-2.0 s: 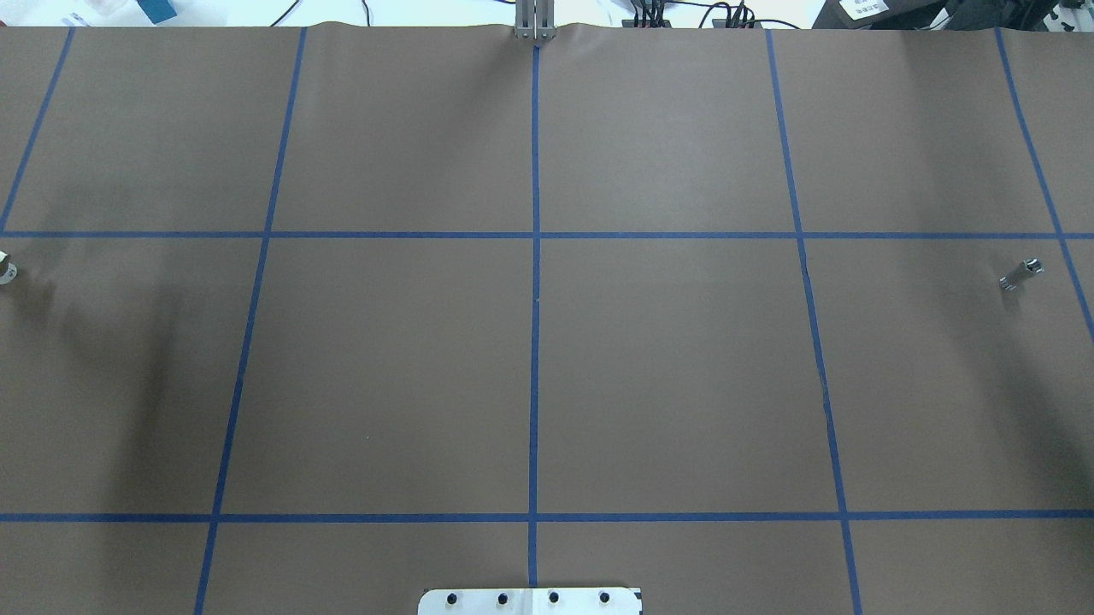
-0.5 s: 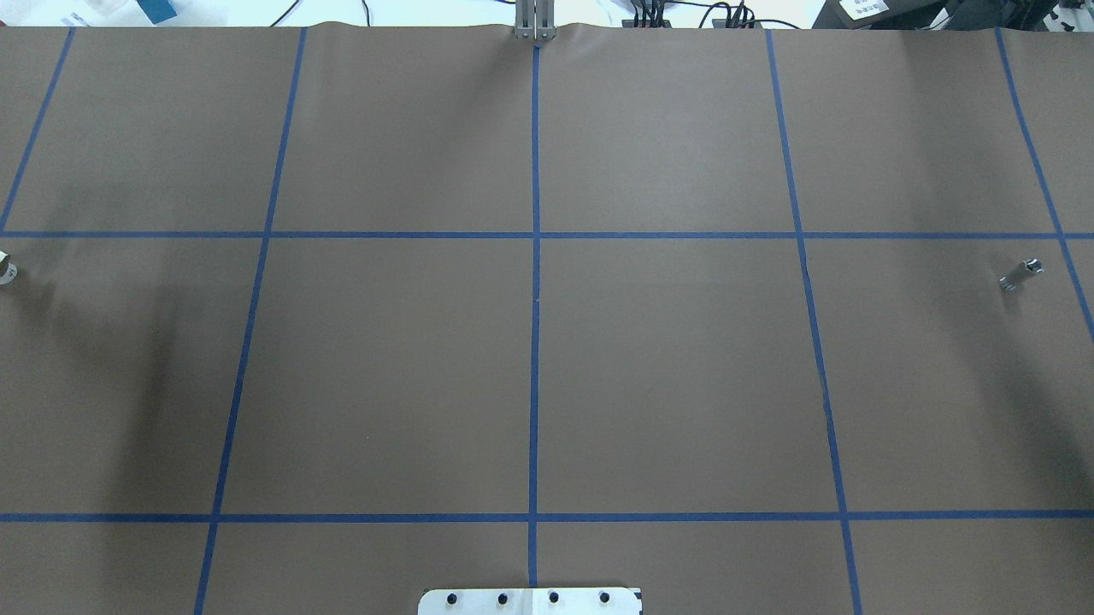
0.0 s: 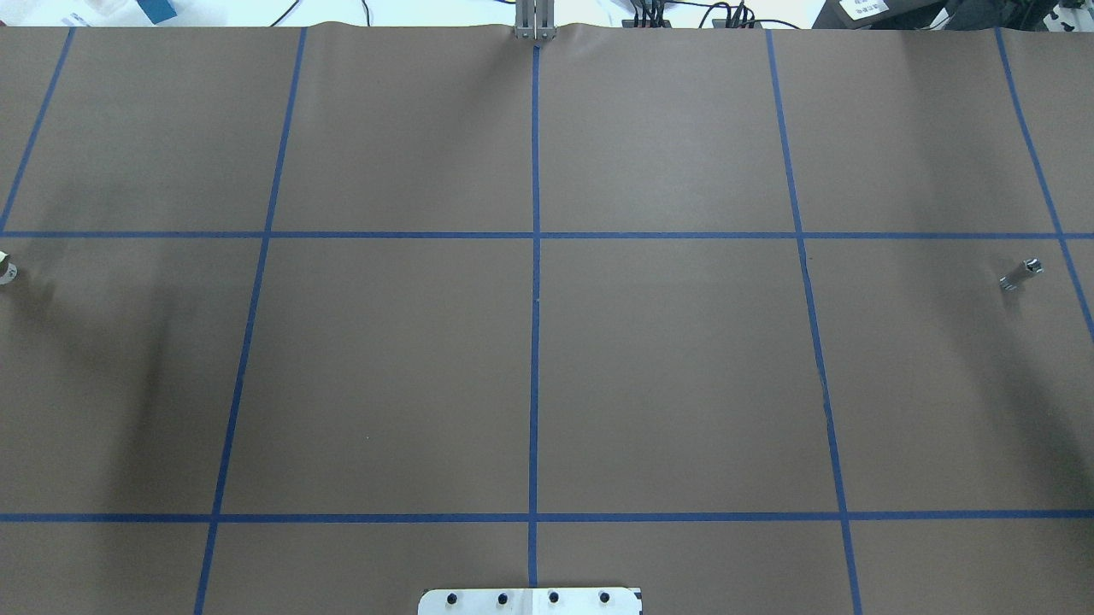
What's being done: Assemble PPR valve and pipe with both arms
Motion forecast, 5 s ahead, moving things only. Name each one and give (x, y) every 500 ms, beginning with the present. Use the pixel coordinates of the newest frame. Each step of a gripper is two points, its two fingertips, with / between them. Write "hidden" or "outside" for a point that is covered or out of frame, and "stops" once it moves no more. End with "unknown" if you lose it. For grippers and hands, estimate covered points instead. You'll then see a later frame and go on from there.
white and brass PPR valve: (3, 268) (4, 263) (8, 237) (59, 187) (275, 215) (374, 225) (465, 234) (536, 245) (538, 260) stops
robot's left gripper: outside outside outside (12, 167)/(40, 169) (245, 204)/(274, 198) (409, 237)/(436, 226) (496, 237)/(519, 225) (514, 247)/(536, 236) (517, 262)/(539, 251) stops
robot's right gripper: outside outside outside (1088, 250)/outside (1079, 254)/outside (1072, 258)/outside (1065, 262)/outside stops

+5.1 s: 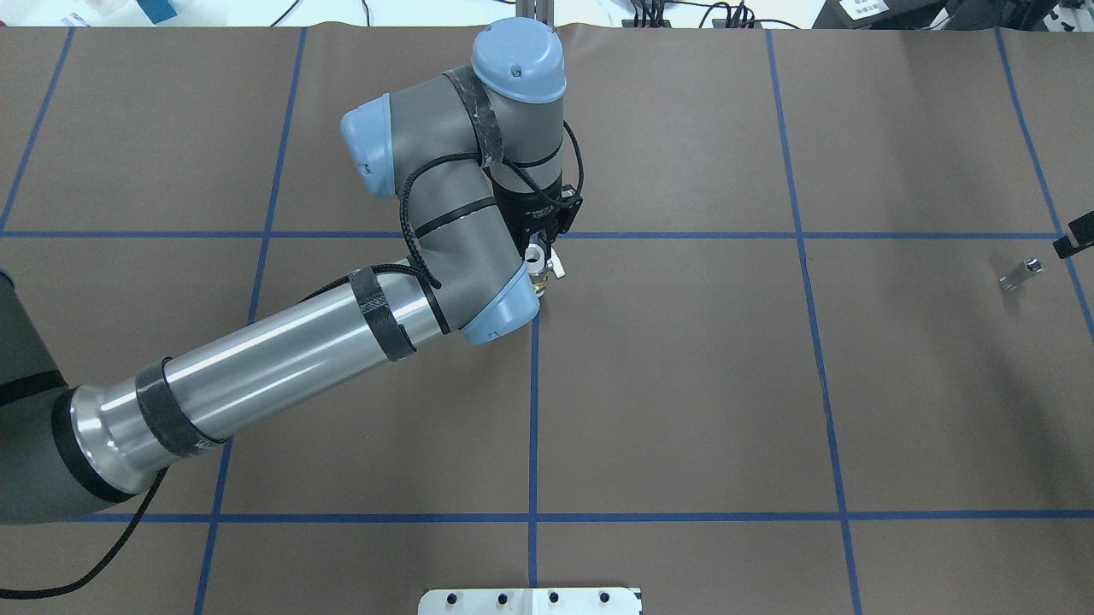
robot's left gripper: (521, 268)/(542, 256) (521, 273)/(543, 262) (522, 274)/(545, 262) (506, 271)/(561, 241) (437, 270)/(505, 241) (366, 277)/(441, 255) stops
robot's right gripper: (1060, 258)/outside (1058, 257)/outside (1057, 255)/outside (1053, 256)/outside (1018, 238)/(1079, 231) (987, 245)/(1047, 242) (1003, 269)/(1065, 269) (1016, 280)/(1076, 283) (1006, 275)/(1065, 278) (1004, 273)/(1057, 276) (1005, 274)/(1047, 277)

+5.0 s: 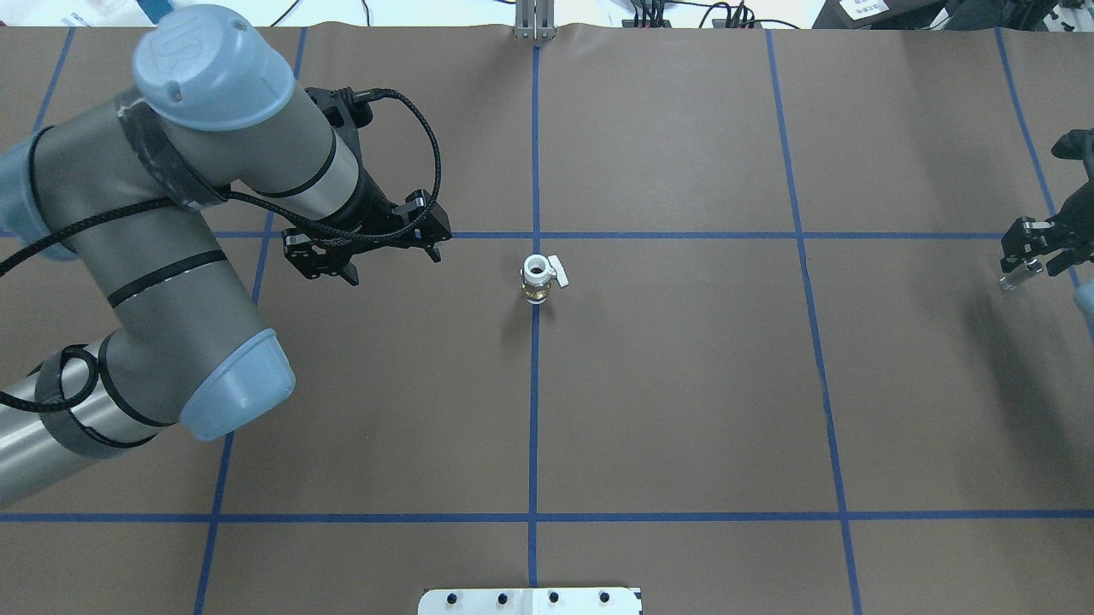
short metal pipe: (1020, 275) (1020, 275) (968, 245) (887, 199) (795, 171) (662, 211) (586, 234) (549, 244) (537, 249) stops
robot's left gripper: (359, 276)/(433, 256) (360, 277)/(434, 256) (359, 276)/(434, 256) (329, 276)/(405, 261) (227, 275)/(302, 279) (107, 249)/(181, 267) (75, 243)/(149, 264) stops
robot's right gripper: (1005, 274)/(1047, 277) (1006, 276)/(1039, 279) (1003, 267)/(1022, 268) (928, 189)/(948, 191) (781, 164)/(800, 169) (617, 214)/(636, 222) (547, 239)/(567, 248) (531, 244)/(551, 251) (528, 247)/(547, 254) stops

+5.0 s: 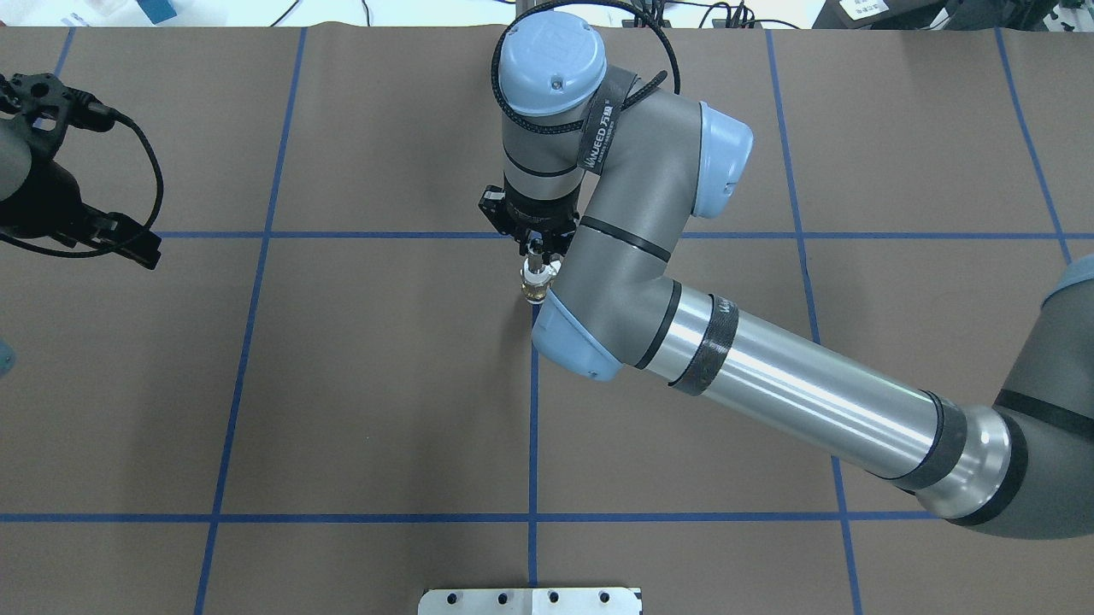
robot's left gripper: (78, 239)/(152, 261) (79, 240)/(154, 260) (80, 239)/(155, 260) (80, 239)/(155, 260) (81, 242)/(156, 261) (83, 244)/(159, 262) (84, 244)/(159, 262) (84, 244)/(160, 261) (86, 243)/(162, 260) (83, 240)/(158, 257) (17, 226)/(89, 246)
robot's right gripper: (526, 254)/(545, 261) (527, 254)/(545, 261) (528, 258)/(547, 265) (526, 263)/(545, 269) (524, 262)/(543, 269) (527, 262)/(545, 268) (520, 258)/(551, 268) (504, 247)/(568, 268) (511, 230)/(577, 253) (646, 229)/(718, 248) (848, 222)/(923, 228)

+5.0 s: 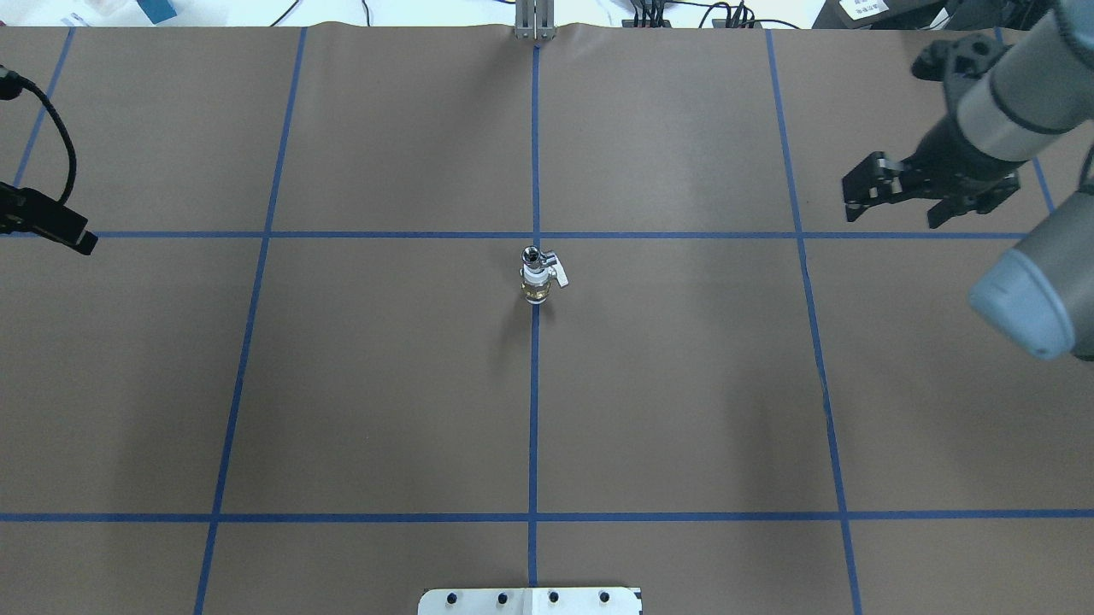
robot's left gripper: (16, 226)/(88, 246) outside/(10, 241) outside outside outside outside outside outside outside stops
robot's right gripper: (850, 222)/(925, 228) (1049, 233)/outside outside outside outside outside outside stops

